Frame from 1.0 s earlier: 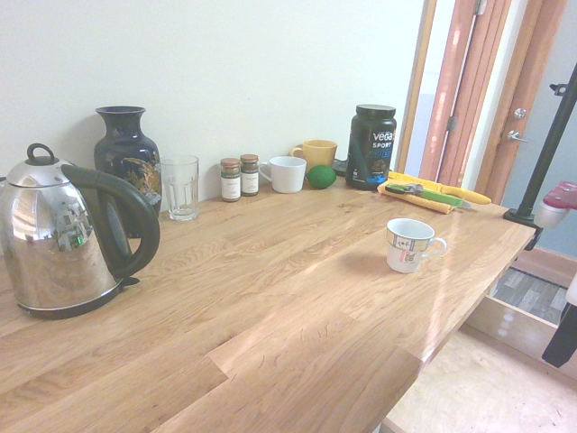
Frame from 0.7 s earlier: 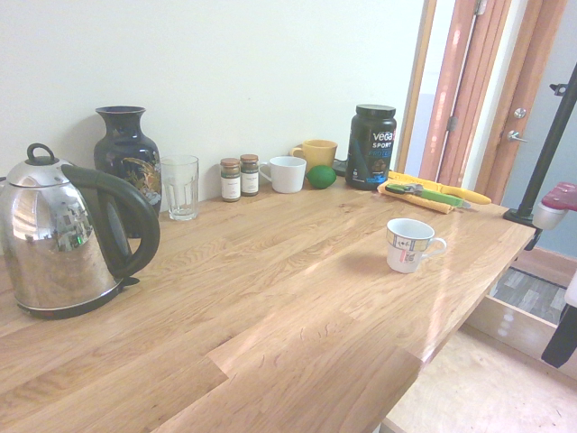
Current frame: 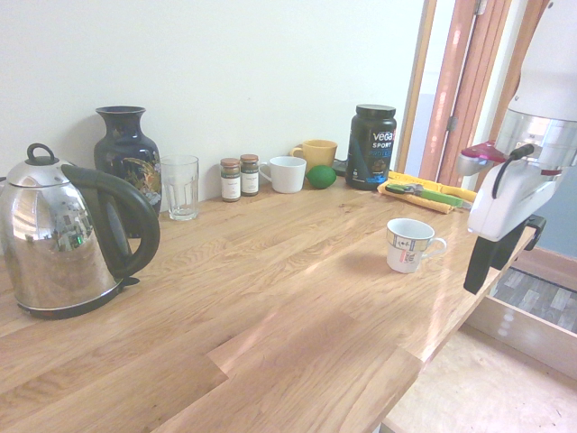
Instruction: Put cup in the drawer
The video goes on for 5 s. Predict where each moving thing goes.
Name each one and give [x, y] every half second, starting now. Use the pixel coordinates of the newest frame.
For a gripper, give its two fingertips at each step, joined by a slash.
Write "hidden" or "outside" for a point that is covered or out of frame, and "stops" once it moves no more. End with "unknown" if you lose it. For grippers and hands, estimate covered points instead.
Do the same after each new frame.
white patterned cup: [411, 245] [411, 245] [411, 245] [411, 245] [411, 245] [411, 245] [415, 248] [416, 251] [416, 253] [421, 254] [442, 252]
robot gripper with black fingers: [471, 291]/[498, 268] [426, 262]/[457, 244] [389, 241]/[421, 226] [376, 250]/[407, 235] [375, 268]/[408, 250] [380, 279]/[416, 257] [386, 281]/[416, 261] [393, 278]/[409, 266] [398, 273]/[404, 269] [403, 270]/[410, 265] [425, 261]/[432, 257]

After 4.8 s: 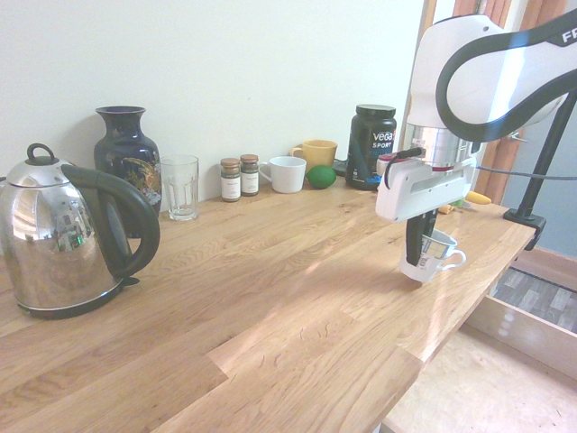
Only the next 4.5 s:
white patterned cup: [429, 255] [461, 246] [512, 262] [557, 299] [573, 344] [574, 381] [559, 404] [550, 412] stops
robot gripper with black fingers: [412, 264]/[419, 260] [444, 257]/[452, 253] [500, 274]/[508, 269] [558, 311]/[561, 305] [575, 354]/[575, 347] [575, 397]/[575, 390] [559, 425]/[562, 417] [541, 431]/[551, 424] [533, 431]/[549, 421] [527, 431]/[550, 415]

